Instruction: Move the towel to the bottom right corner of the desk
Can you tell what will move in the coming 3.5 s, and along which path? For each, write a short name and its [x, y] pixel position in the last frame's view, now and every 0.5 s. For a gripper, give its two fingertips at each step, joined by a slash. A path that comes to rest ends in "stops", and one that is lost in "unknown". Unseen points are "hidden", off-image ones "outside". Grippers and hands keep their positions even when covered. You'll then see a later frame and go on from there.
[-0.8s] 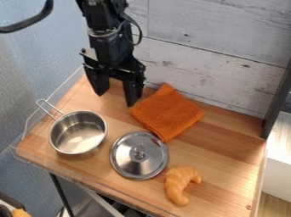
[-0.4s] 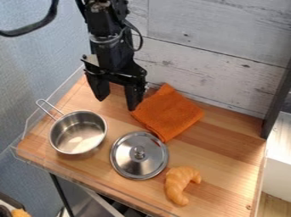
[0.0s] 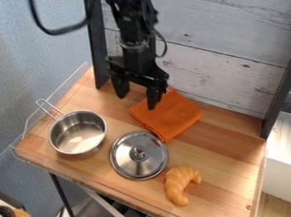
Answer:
orange towel: [166, 112] [166, 112] [166, 112] [176, 116] [203, 135] [225, 156] [224, 166] [223, 166]
black robot gripper: [121, 98]/[151, 109] [143, 105]/[171, 115] [149, 111]/[175, 121] [159, 114]/[184, 126] [185, 131]/[211, 147] [207, 149]/[233, 168] [205, 153]/[233, 173] [197, 133]/[229, 153]

